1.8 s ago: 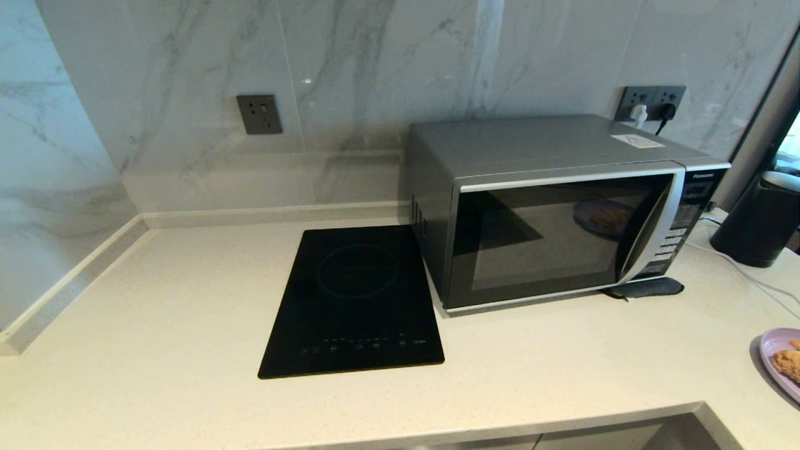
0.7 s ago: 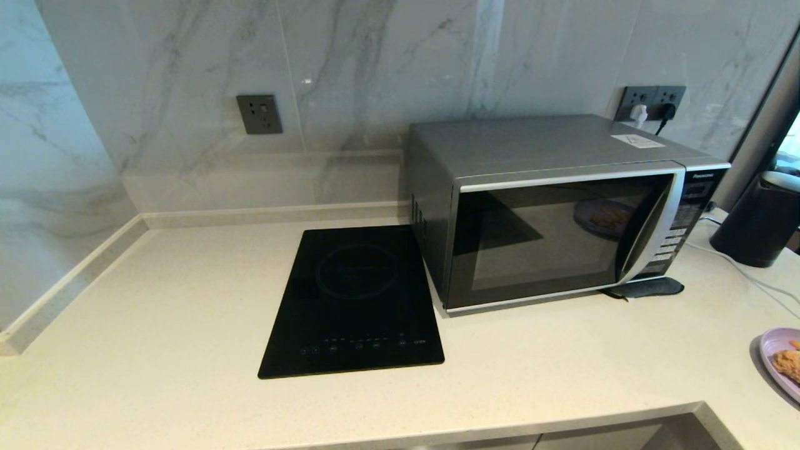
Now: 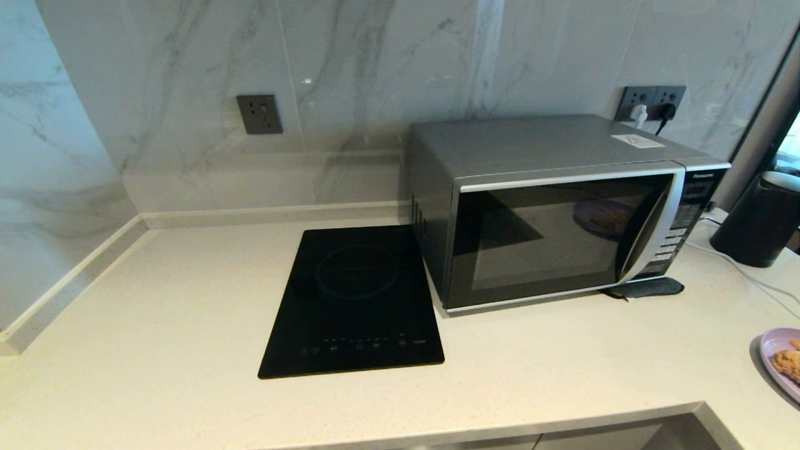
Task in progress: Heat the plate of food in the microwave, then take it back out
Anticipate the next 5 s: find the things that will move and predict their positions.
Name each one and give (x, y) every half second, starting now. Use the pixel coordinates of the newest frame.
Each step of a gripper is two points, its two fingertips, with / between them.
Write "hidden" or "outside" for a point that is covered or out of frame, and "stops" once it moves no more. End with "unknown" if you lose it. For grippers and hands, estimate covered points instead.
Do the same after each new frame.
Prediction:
robot's right gripper: outside outside outside outside (790, 228)/outside (715, 245)/(779, 250) (691, 240)/(769, 251) (681, 239)/(757, 261) (655, 254)/(725, 274) (661, 257)/(727, 277) (657, 253)/(721, 274)

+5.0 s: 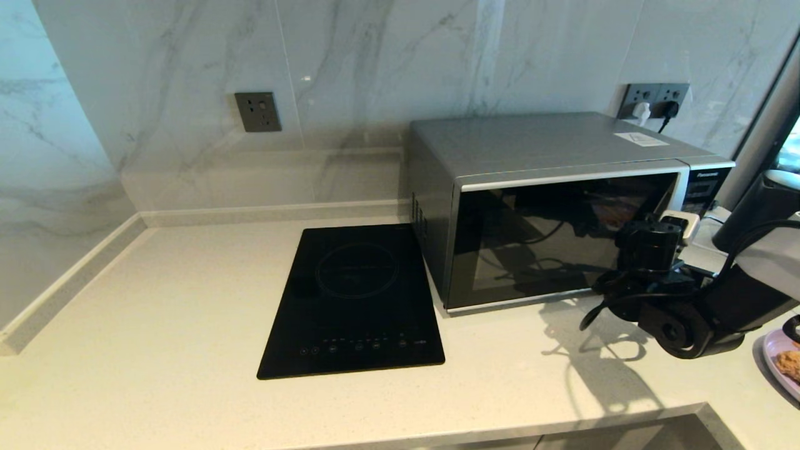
purple plate of fried food: (795, 368) (795, 368) (790, 372) (782, 380) stops
robot's right gripper: (657, 253)/(721, 274) (666, 261)/(702, 272) (685, 270)/(687, 270) (701, 276)/(703, 277) (701, 278)/(703, 278) (699, 273)/(701, 273) (699, 272)/(701, 273) (698, 272)/(701, 273) (673, 269)/(720, 281) (667, 266)/(733, 284) (653, 248)/(720, 269)

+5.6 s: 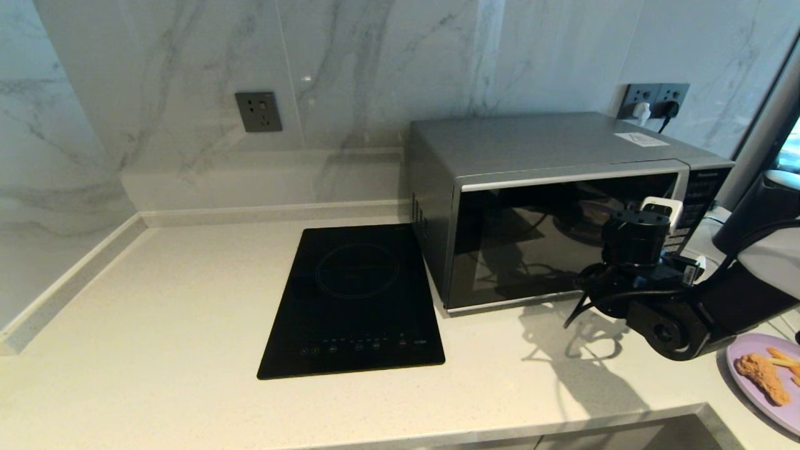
dark glass microwave door: (560, 239) (560, 239) (560, 239) (560, 239) (560, 239) (562, 239) (566, 241) (568, 241) (578, 245) (586, 248) (588, 249)
robot's right gripper: (635, 240)/(699, 259) (626, 231)/(688, 248) (631, 225)/(691, 241) (645, 221)/(707, 237) (655, 216)/(718, 233) (663, 212)/(727, 229) (667, 211)/(726, 226) (684, 217)/(701, 221) (698, 227)/(711, 231) (714, 238)/(724, 240) (712, 240)/(729, 244)

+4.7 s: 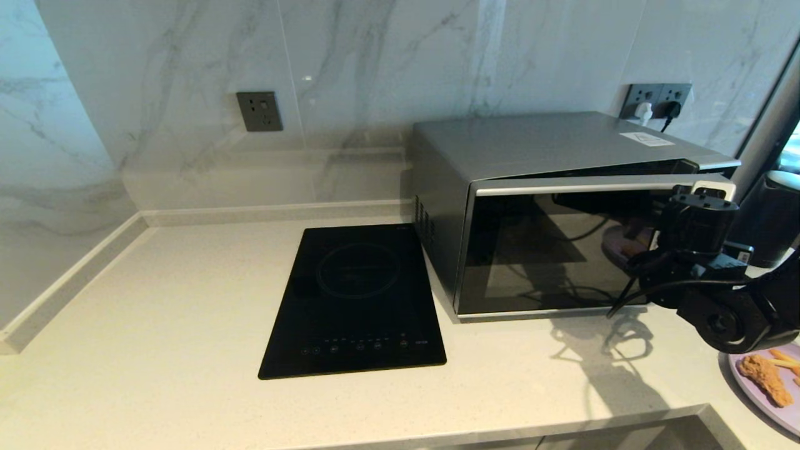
robot's right gripper: (714, 239)/(724, 242) (704, 238)/(745, 249) (683, 229)/(751, 244) (747, 170)/outside outside (759, 142)/(762, 142) (753, 127)/(756, 127) (753, 123)/(755, 124) (720, 131)/(721, 132) (693, 157)/(694, 157) (687, 174)/(689, 175)

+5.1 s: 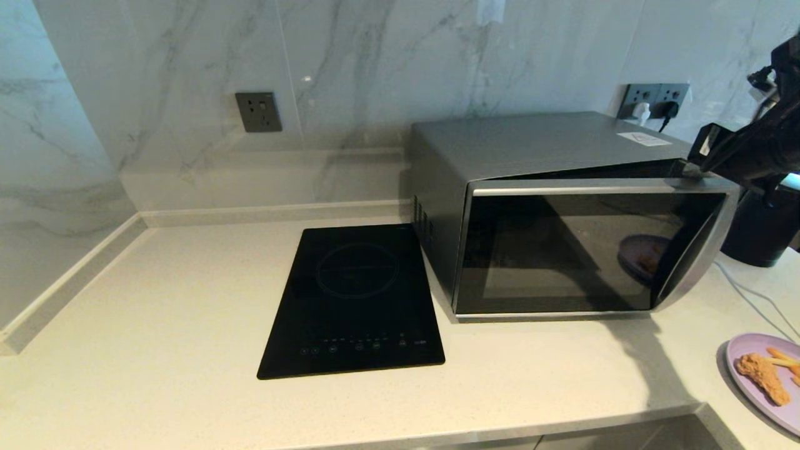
dark glass microwave door: (591, 251) (602, 264) (612, 278) (621, 290) (623, 295) (624, 310) (624, 327) (618, 344) (610, 356) (599, 365) (583, 371)
robot's right gripper: (689, 176)/(691, 177) (721, 188)/(723, 189) (786, 209)/(788, 210) outside (789, 241)/(792, 242) (791, 270)/(793, 271) outside outside outside outside outside

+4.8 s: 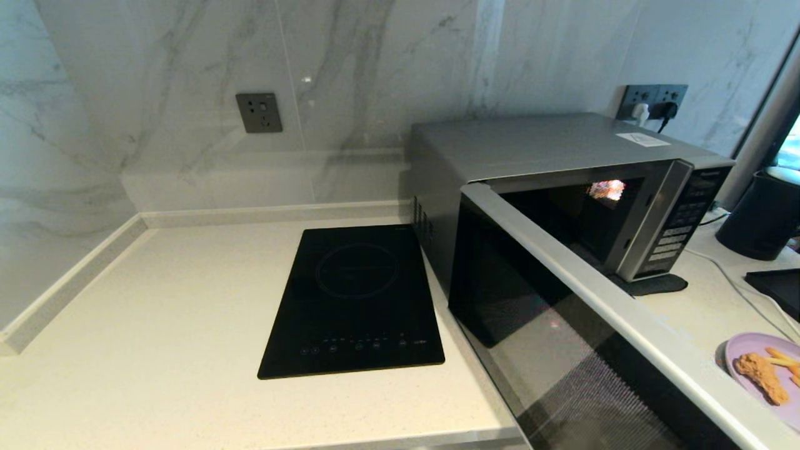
dark glass microwave door: (591, 369) (570, 373) (557, 375) stops
black electric kettle: (766, 215) (777, 215) (782, 214) (785, 214) (789, 215) (794, 220) (796, 224) hidden hidden hidden hidden

